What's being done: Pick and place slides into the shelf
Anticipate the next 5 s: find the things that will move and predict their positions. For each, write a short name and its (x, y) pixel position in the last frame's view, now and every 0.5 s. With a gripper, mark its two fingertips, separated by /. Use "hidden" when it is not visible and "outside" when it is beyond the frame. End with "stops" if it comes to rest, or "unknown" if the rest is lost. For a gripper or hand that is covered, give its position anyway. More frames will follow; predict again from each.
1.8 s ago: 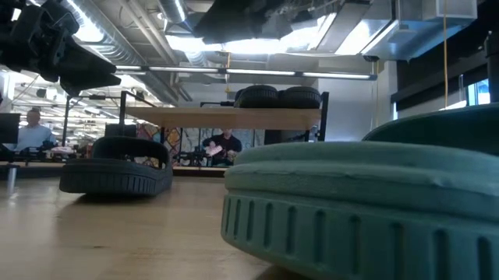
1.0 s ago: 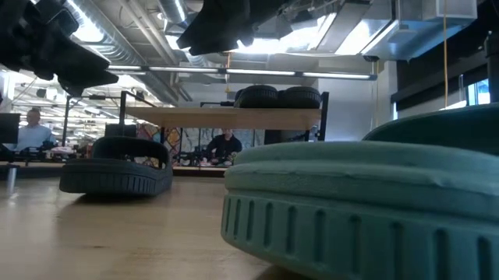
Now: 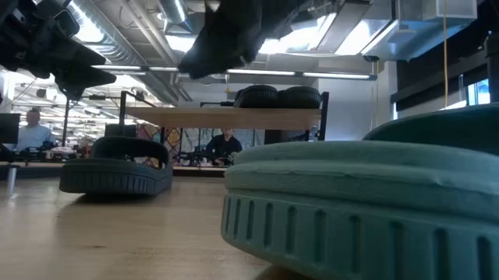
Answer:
dark grey slide sandal: (117, 168) (117, 168) (117, 168) (140, 169) (141, 161) (158, 115) (199, 25) (207, 5) (221, 15) (223, 15) (219, 7)
robot's left gripper: (115, 78)/(105, 62) (115, 78)/(105, 62) (115, 78)/(105, 62) (115, 78)/(105, 62) (115, 78)/(105, 62) (113, 78)/(102, 59) (110, 73)/(96, 53) (122, 23)/(108, 7) outside outside outside
robot's right gripper: (178, 68)/(189, 75) (147, 134)/(163, 127) (150, 149)/(167, 140) (157, 151)/(167, 147) (161, 150)/(162, 149) (170, 109)/(170, 109) (210, 13)/(210, 13) outside (230, 13)/(230, 13) (230, 14)/(231, 14) outside

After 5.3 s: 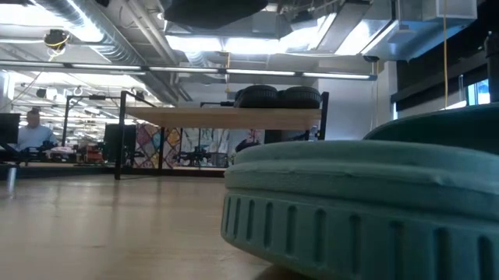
dark grey slide sandal: (216, 2) (215, 10) (214, 18) (213, 22) (211, 22) (211, 22) (210, 21) (205, 17) (202, 15) (201, 16) (195, 20)
robot's left gripper: outside outside outside outside outside/(205, 2) outside outside/(217, 4) outside/(213, 12) (215, 1)/(214, 8) (215, 2)/(215, 7) outside
robot's right gripper: outside (225, 2)/(226, 2) (223, 19)/(223, 19) (223, 19)/(223, 19) (221, 18)/(221, 18) (222, 19)/(222, 19) (221, 19)/(221, 19) (212, 13)/(212, 13) (213, 13)/(213, 13) (210, 10)/(215, 12) outside

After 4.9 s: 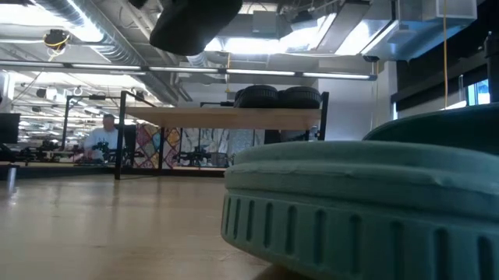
dark grey slide sandal: (196, 19) (192, 25) (192, 42) (200, 63) (208, 76) (214, 86) (213, 89) (213, 91) (213, 93) stops
robot's left gripper: outside (195, 1)/(192, 4) (188, 13)/(186, 16) (197, 42)/(195, 46) (207, 66)/(204, 70) (210, 81)/(207, 85) (210, 84)/(204, 93) (208, 87)/(201, 95) (210, 84)/(199, 97) (204, 94)/(192, 106) (199, 85)/(187, 92)

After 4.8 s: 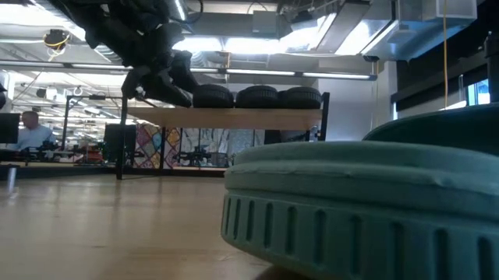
robot's left gripper: (204, 95)/(192, 104) (187, 41)/(177, 42) outside outside outside outside outside outside outside outside outside
robot's right gripper: outside outside outside outside outside outside outside outside outside outside outside/(286, 1)

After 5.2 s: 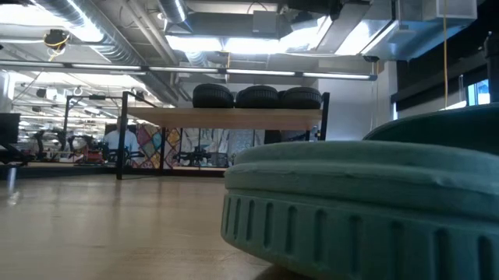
dark grey slide sandal: hidden hidden hidden hidden hidden hidden (221, 9) (209, 4) (189, 30) (178, 52) (166, 73)
robot's left gripper: outside outside outside outside outside outside outside outside (184, 30)/(184, 30) (168, 61)/(168, 61) (158, 74)/(158, 74)
robot's right gripper: outside/(286, 2) outside/(286, 5) outside/(286, 5) outside/(287, 6) outside/(287, 7) outside/(287, 9) outside/(288, 9) outside/(288, 10) (287, 3)/(290, 17) stops

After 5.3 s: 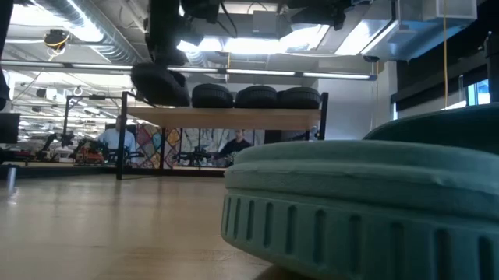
dark grey slide sandal: (160, 86) (174, 93) stops
robot's left gripper: (161, 76)/(161, 76) (171, 84)/(171, 84) (172, 85)/(173, 87) (174, 87)/(174, 90) (173, 76)/(176, 81) (196, 1)/outside outside outside outside outside outside
robot's right gripper: (287, 3)/(290, 17) (287, 4)/(291, 19) (287, 5)/(291, 19) (287, 5)/(291, 19) (287, 5)/(291, 19) (287, 5)/(291, 19) outside/(290, 13) outside (411, 55)/(424, 57) (486, 126)/(495, 112) outside

